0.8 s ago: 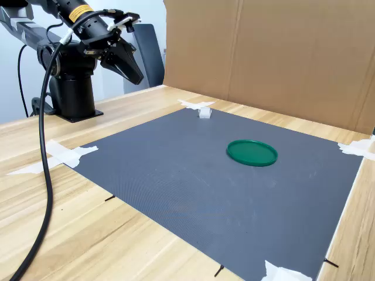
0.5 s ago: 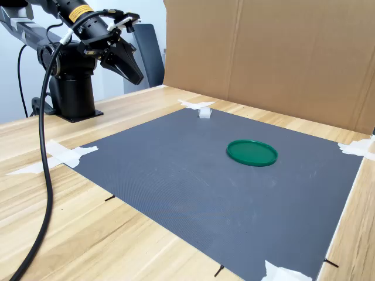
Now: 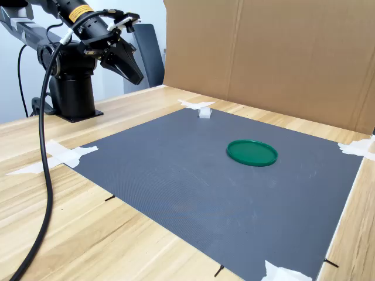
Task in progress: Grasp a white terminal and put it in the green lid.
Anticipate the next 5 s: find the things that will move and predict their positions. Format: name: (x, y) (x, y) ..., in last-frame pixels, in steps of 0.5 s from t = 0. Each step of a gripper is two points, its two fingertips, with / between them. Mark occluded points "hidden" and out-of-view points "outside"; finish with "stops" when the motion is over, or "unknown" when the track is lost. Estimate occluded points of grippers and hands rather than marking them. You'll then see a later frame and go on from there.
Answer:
black robot gripper: (139, 80)/(141, 81) (142, 64)/(144, 66) (152, 45)/(154, 46) (161, 26)/(164, 27) (166, 15)/(170, 15) outside (208, 30)/(225, 33) (202, 60)/(219, 65) (198, 85)/(214, 91) (198, 93)/(213, 99) (197, 108)/(212, 116)

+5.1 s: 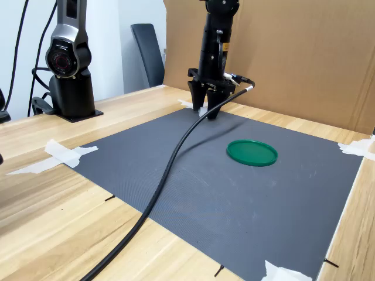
white terminal block: (204, 112) (205, 113) (207, 100) (249, 53) (252, 94) (254, 132) (251, 144) stops
black robot gripper: (197, 110)/(212, 118) (198, 114)/(205, 119) (203, 102)/(209, 105) (242, 53)/(248, 56) (245, 94)/(251, 98) (247, 132)/(253, 137) (245, 143)/(251, 149) (251, 108)/(266, 113) (268, 26)/(281, 20) outside outside

